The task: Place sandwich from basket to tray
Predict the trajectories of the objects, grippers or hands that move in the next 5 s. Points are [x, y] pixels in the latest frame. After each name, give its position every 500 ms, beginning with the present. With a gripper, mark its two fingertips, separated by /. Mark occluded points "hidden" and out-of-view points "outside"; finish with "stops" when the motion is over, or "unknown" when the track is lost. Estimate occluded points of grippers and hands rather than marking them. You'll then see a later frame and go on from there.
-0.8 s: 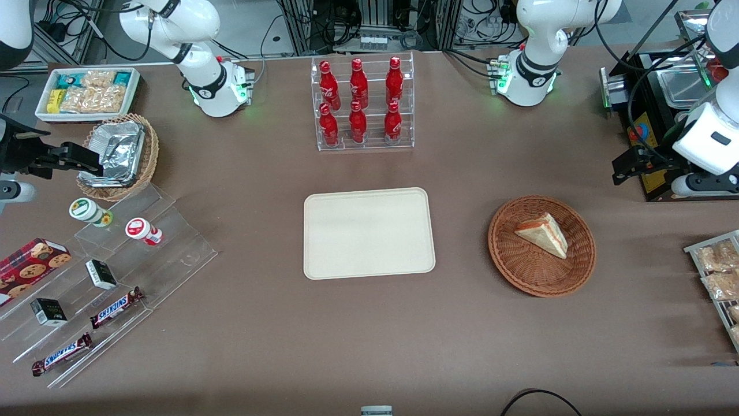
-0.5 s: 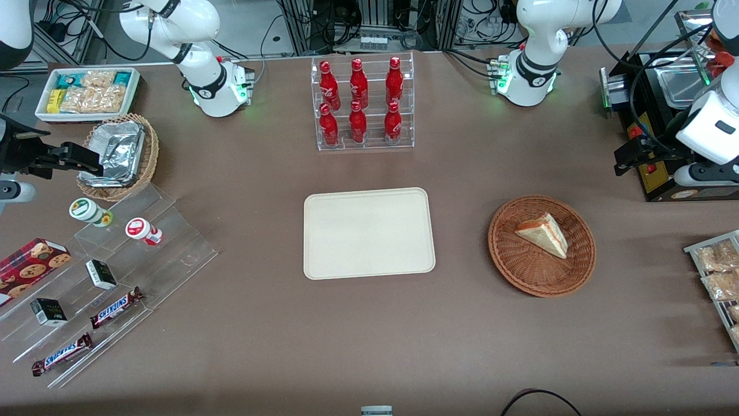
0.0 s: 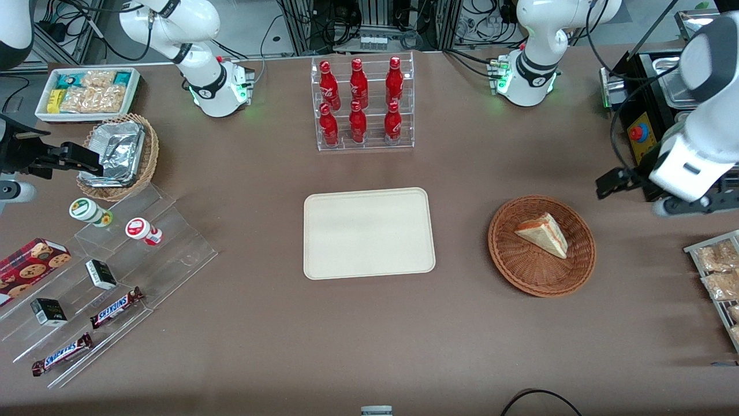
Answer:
triangular sandwich: [544, 235] [544, 235] [544, 235] [544, 235] [544, 235] [544, 235] [548, 235] [508, 233] [433, 235] [376, 232] [366, 227]
gripper: [599, 197]/[642, 192] [573, 228]/[602, 210] [557, 235]/[578, 213] [541, 237]/[561, 216] [536, 237]/[556, 216] [535, 238]/[549, 222] [541, 234]/[548, 227] [525, 223]/[531, 220] [424, 216]/[430, 214] [365, 214]/[371, 214] [363, 213]/[369, 213]

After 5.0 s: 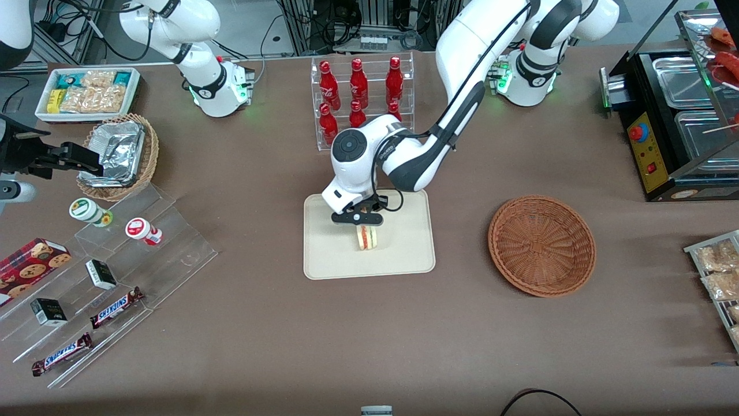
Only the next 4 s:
gripper: [363, 213]/[369, 213] [362, 211]/[367, 211] [359, 212]/[368, 213] [343, 213]/[373, 215] [362, 220]/[398, 216] [442, 212]/[483, 200] [537, 189]/[581, 177] [601, 178]/[648, 169] [620, 177]/[666, 171]

